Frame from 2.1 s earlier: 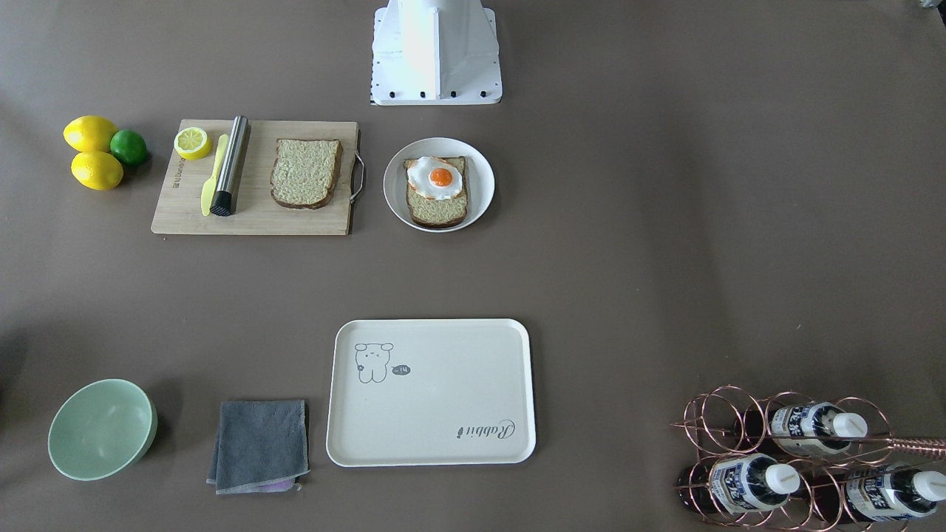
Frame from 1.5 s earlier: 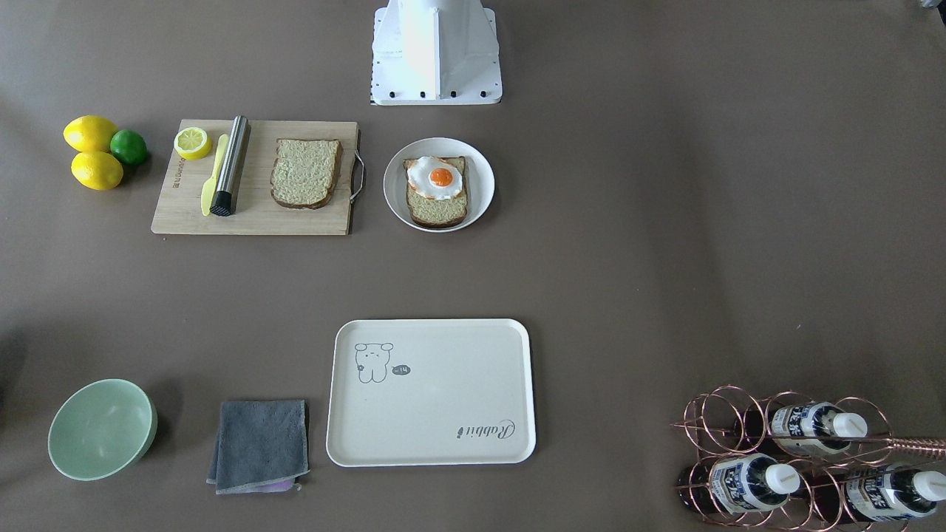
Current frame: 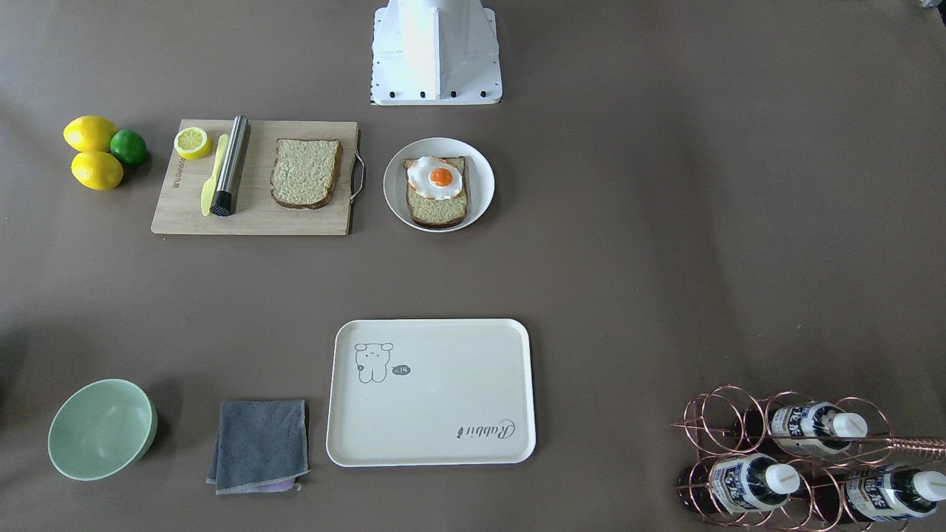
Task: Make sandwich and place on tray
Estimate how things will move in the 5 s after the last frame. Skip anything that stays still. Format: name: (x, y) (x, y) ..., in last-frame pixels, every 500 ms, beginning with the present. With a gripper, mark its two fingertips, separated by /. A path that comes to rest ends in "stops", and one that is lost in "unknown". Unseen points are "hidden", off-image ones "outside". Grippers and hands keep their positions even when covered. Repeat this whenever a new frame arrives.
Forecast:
robot's left gripper: outside outside outside outside outside outside outside outside/(916, 241) outside/(891, 237) (840, 251)/(789, 230) (793, 250)/(745, 230)
robot's right gripper: outside outside outside outside outside outside outside (26, 279)/outside (162, 262)/(99, 283) (246, 229)/(193, 249) (295, 201)/(247, 217)

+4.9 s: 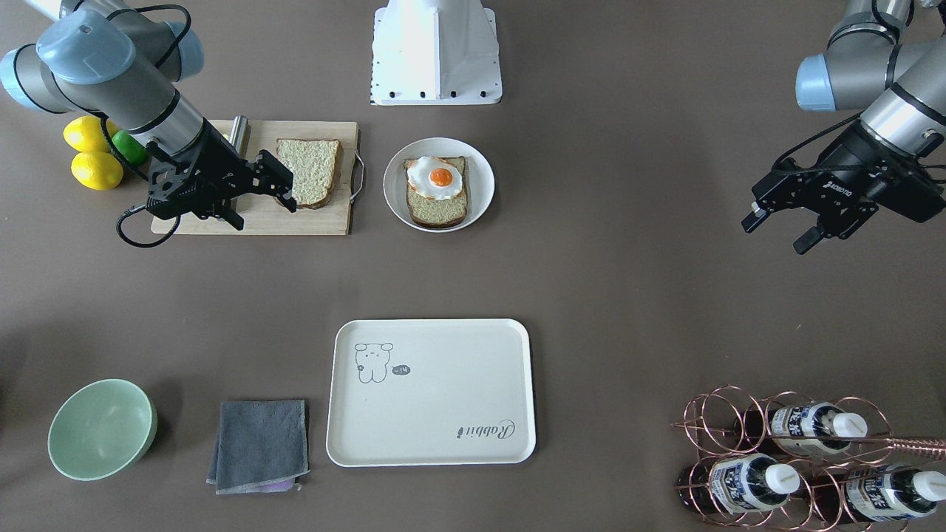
plain bread slice: (306, 173) (306, 173) (306, 173) (306, 173) (314, 169) (328, 162) (336, 157) (337, 155) (354, 165) (381, 157) (411, 144)
robot's left gripper: (796, 250)/(748, 230) (788, 250)/(741, 230) (789, 250)/(741, 231) (789, 251)/(741, 232) (789, 251)/(742, 232) (789, 252)/(742, 234) (788, 253)/(742, 235) (787, 256)/(742, 239) (785, 262)/(741, 245) (785, 267)/(741, 251) (787, 269)/(743, 254)
robot's right gripper: (292, 208)/(243, 225) (296, 166)/(250, 178) (305, 157)/(260, 165) (300, 163)/(260, 170) (294, 169)/(272, 173) (299, 158)/(293, 159) (310, 145)/(309, 146) (308, 142)/(307, 142) (326, 155)/(326, 155) (341, 150)/(340, 151) (380, 135)/(379, 135)

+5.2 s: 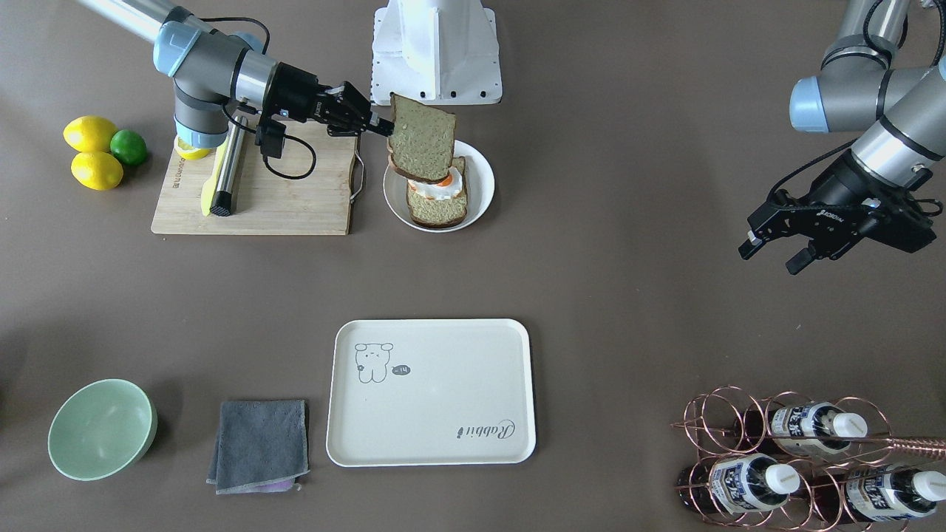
plain bread slice: (421, 139) (428, 156) (434, 172) stops
robot's left gripper: (788, 271)/(744, 256) (789, 272)/(745, 258) (788, 275)/(744, 261) (785, 285)/(740, 271) (783, 288)/(738, 274) (783, 288)/(739, 274) (783, 288)/(739, 274) (783, 288)/(739, 274) (784, 287)/(737, 272) (721, 289)/(675, 276) (590, 263)/(547, 252)
robot's right gripper: (392, 130)/(391, 130) (402, 136)/(402, 137) (405, 158)/(404, 158) (406, 177)/(405, 177) (407, 169)/(407, 170) (405, 164)/(404, 164) (407, 159)/(406, 160) (410, 154)/(400, 164) (397, 142)/(374, 167) (351, 156)/(320, 177) (209, 203)/(172, 218)

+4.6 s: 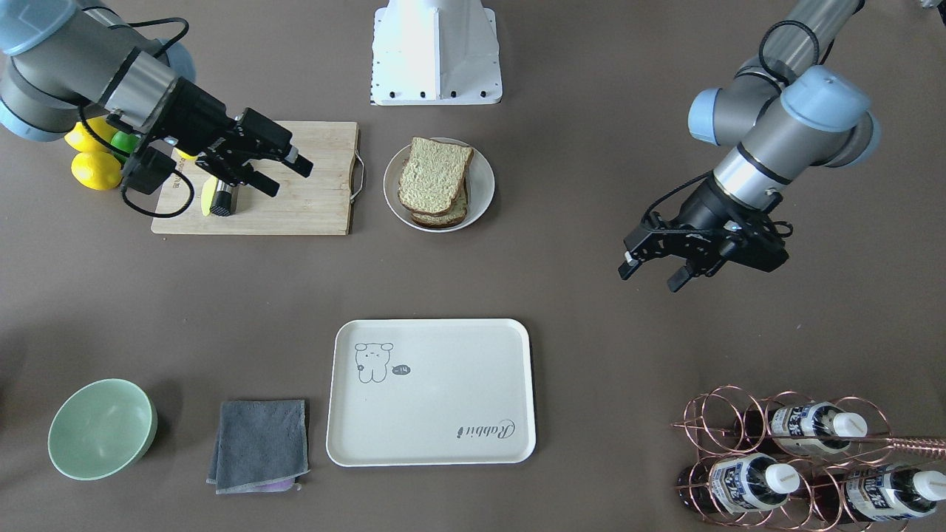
plain bread slice: (435, 176) (435, 176) (435, 176) (435, 176) (435, 176) (435, 176) (434, 175) (431, 170) (429, 165) (425, 183) (421, 225)
round white plate: (439, 185) (439, 185) (439, 185) (439, 185) (439, 185) (439, 185) (439, 184) (436, 183) (434, 181) (432, 201) (431, 241)
dark-crusted base bread slice: (436, 192) (436, 192) (436, 192) (436, 192) (436, 192) (436, 192) (436, 192) (433, 190) (430, 187) (428, 207) (428, 248)
robot's left gripper: (676, 289)/(630, 276) (566, 248)/(524, 237) (515, 208)/(476, 197) (507, 204)/(482, 197) (501, 193)/(485, 189) (499, 188)/(484, 184) (494, 186)/(484, 184) (484, 180)/(482, 180) (481, 178)/(480, 177) (483, 190)/(482, 190) (468, 209)/(467, 209)
robot's right gripper: (316, 170)/(284, 189) (174, 216)/(134, 229) (80, 230)/(26, 242) (46, 224)/outside stops

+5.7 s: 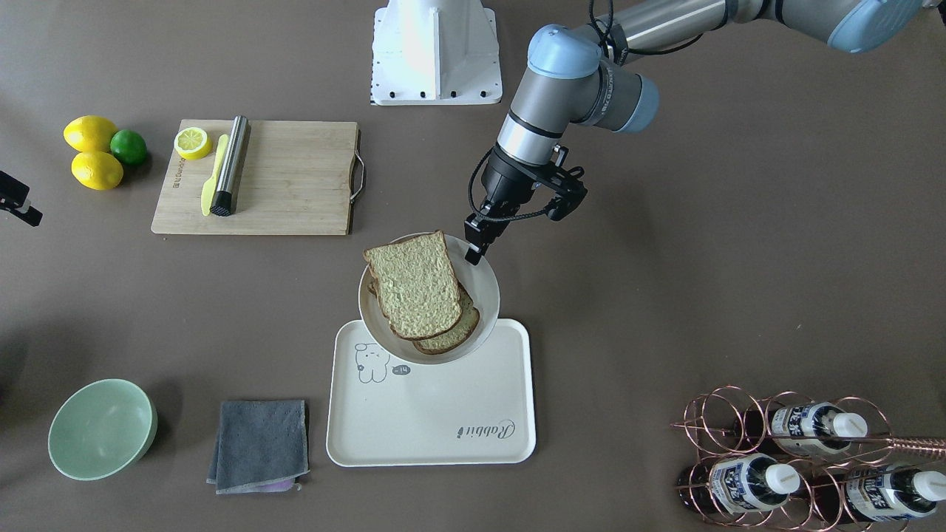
plain bread slice: (415, 284) (421, 337) (420, 360) (417, 366) stops
round white plate: (429, 299) (438, 350) (437, 372) (434, 378) (434, 382) stops
dark-crusted base bread slice: (427, 306) (436, 358) (435, 380) (431, 385) stops
robot's left gripper: (473, 261)/(472, 262) (484, 311)/(483, 311) (479, 331)/(478, 332) (475, 334)/(474, 335) (476, 335)/(474, 337) (476, 335)/(469, 341) (496, 333)/(469, 351) (544, 311)/(506, 325) (626, 289)/(581, 293) (697, 273)/(651, 275) (840, 257)/(790, 254)
robot's right gripper: (36, 221)/outside (37, 224)/outside (37, 226)/outside (36, 226)/outside (37, 226)/outside (37, 227)/outside (37, 229)/outside (31, 230)/outside outside outside outside

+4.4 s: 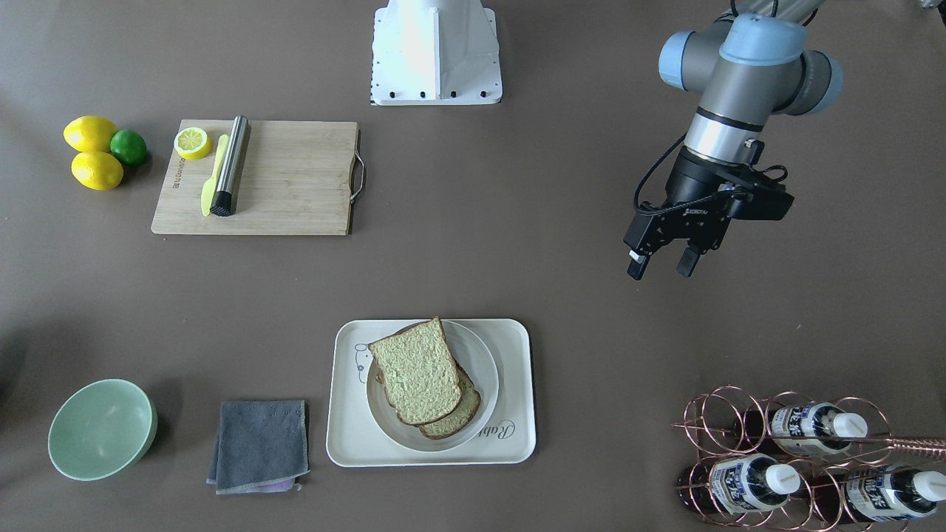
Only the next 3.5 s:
robot's left gripper: (678, 277)/(632, 279) (802, 261)/(753, 259) outside/(900, 232) outside outside stops

